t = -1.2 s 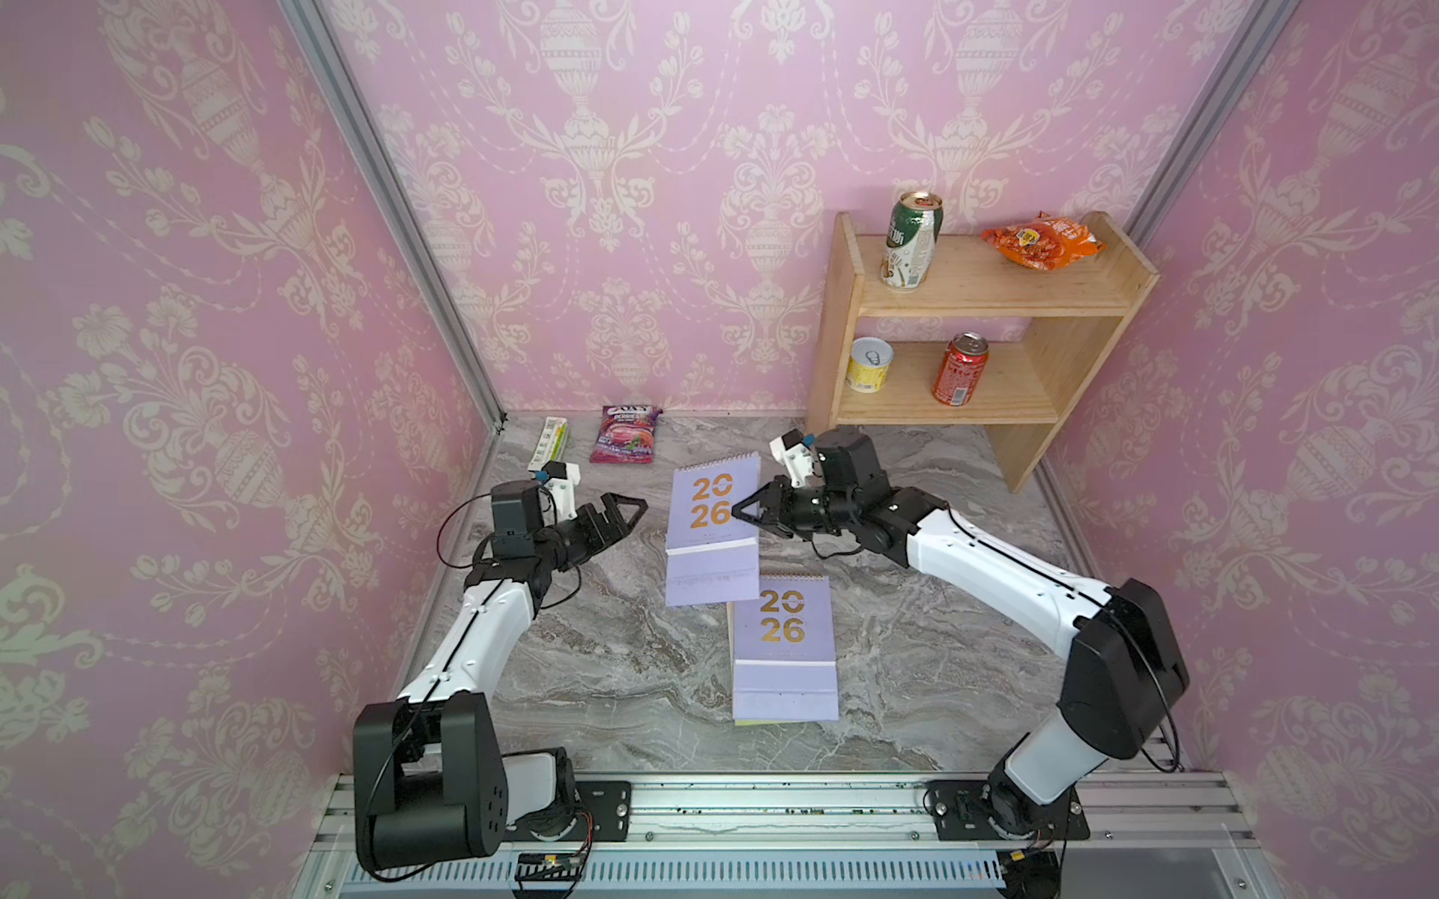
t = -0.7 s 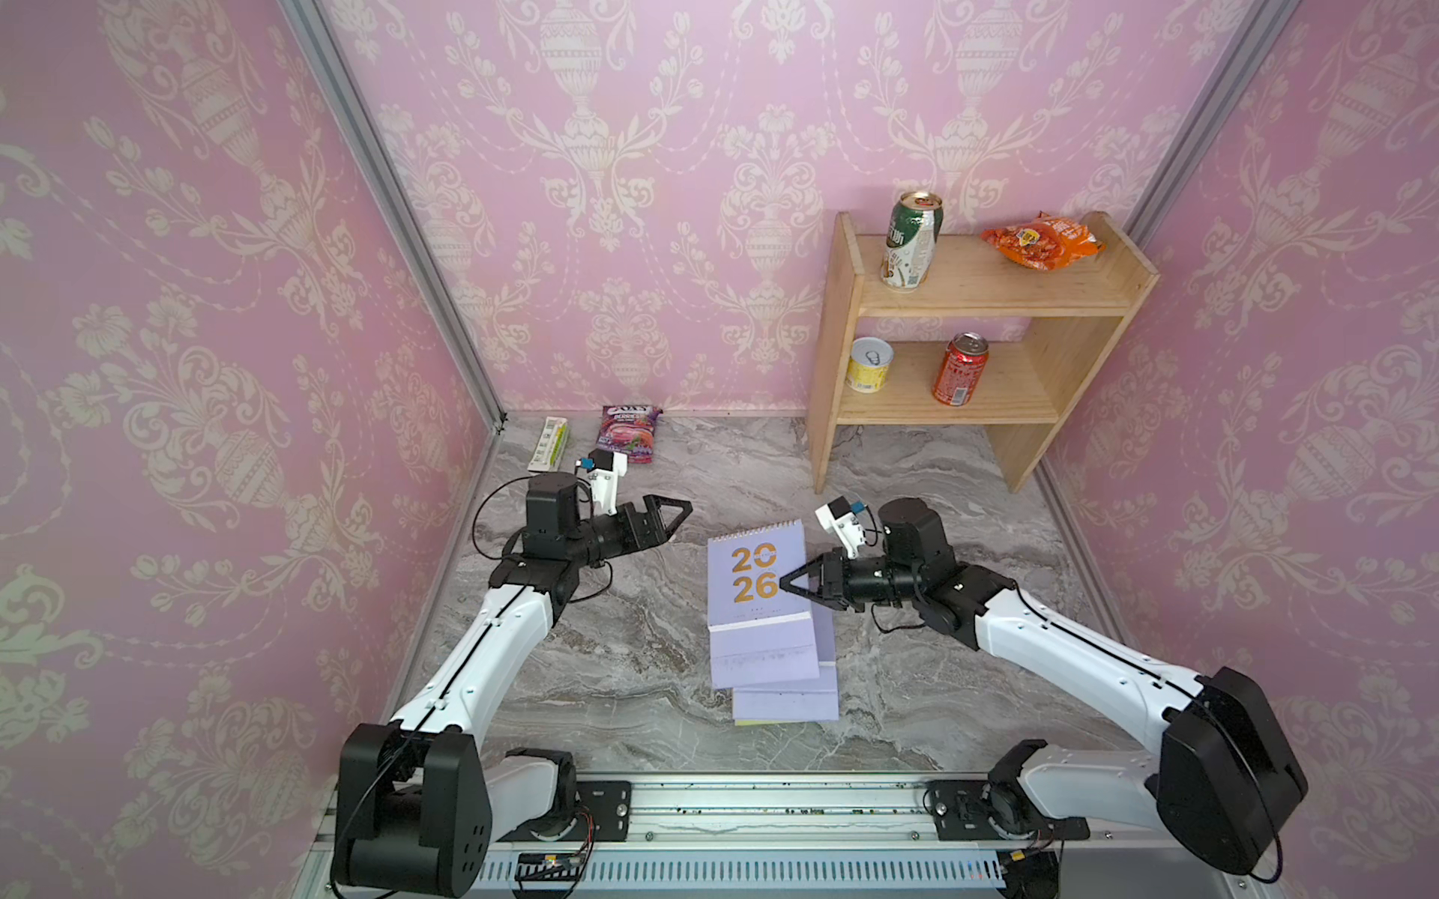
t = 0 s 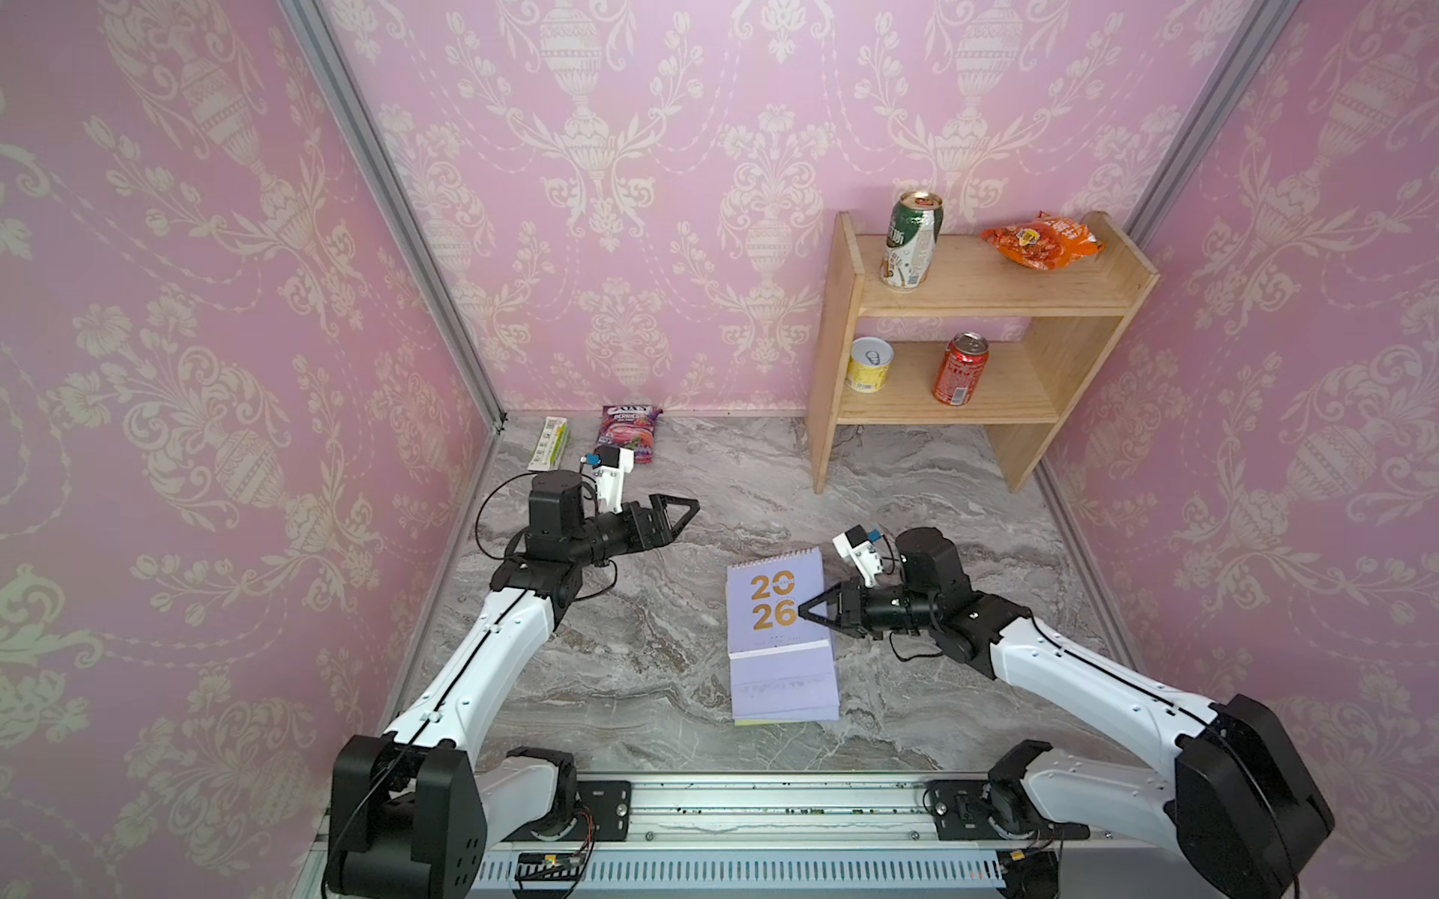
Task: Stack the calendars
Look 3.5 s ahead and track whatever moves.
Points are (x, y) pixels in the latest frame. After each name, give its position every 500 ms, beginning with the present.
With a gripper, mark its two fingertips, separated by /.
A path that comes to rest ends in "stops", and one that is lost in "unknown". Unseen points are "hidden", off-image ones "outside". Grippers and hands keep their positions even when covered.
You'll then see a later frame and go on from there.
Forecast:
robot's left gripper: (663, 514)/(697, 505) (662, 512)/(696, 505) (661, 512)/(695, 505) (661, 511)/(696, 504) (662, 511)/(696, 504) (659, 513)/(695, 506) (575, 520)/(628, 513) (536, 542)/(591, 531)
robot's right gripper: (799, 610)/(802, 612) (804, 614)/(807, 616) (810, 620)/(818, 624) (824, 622)/(839, 627) (816, 621)/(828, 624) (814, 612)/(834, 617) (881, 546)/(934, 553) (935, 545)/(991, 553)

